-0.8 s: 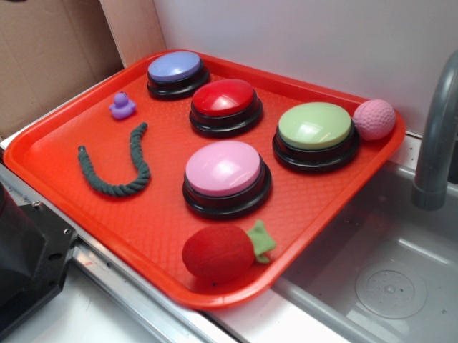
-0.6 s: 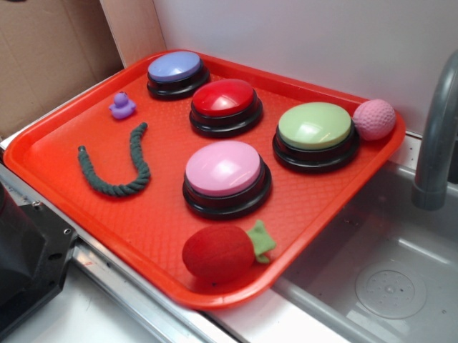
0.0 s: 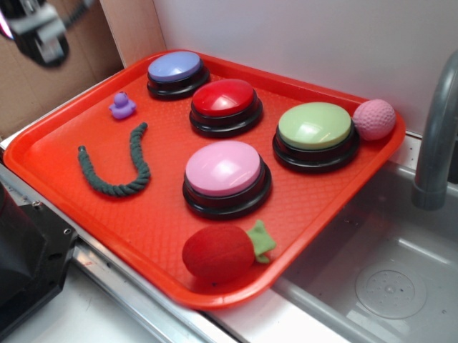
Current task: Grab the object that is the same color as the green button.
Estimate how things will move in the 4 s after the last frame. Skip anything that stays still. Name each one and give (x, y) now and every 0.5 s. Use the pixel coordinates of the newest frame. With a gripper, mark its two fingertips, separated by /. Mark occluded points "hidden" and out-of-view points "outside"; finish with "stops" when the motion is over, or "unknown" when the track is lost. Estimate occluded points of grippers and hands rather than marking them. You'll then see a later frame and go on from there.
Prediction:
dark green rope: (120, 169) (120, 169) (120, 169) (122, 168) (126, 166) (128, 150) (127, 125) (126, 100) (126, 85)
pink button with black base: (227, 179) (227, 179) (227, 179) (230, 179) (238, 177) (243, 176) stops
robot's right gripper: (29, 44)/(58, 66) (87, 110)/(111, 140) (124, 156)/(145, 190) (139, 173)/(158, 207) (147, 169)/(167, 199) (155, 163)/(169, 179) (157, 162)/(165, 170) (147, 121)/(157, 127) (116, 12)/(128, 15)

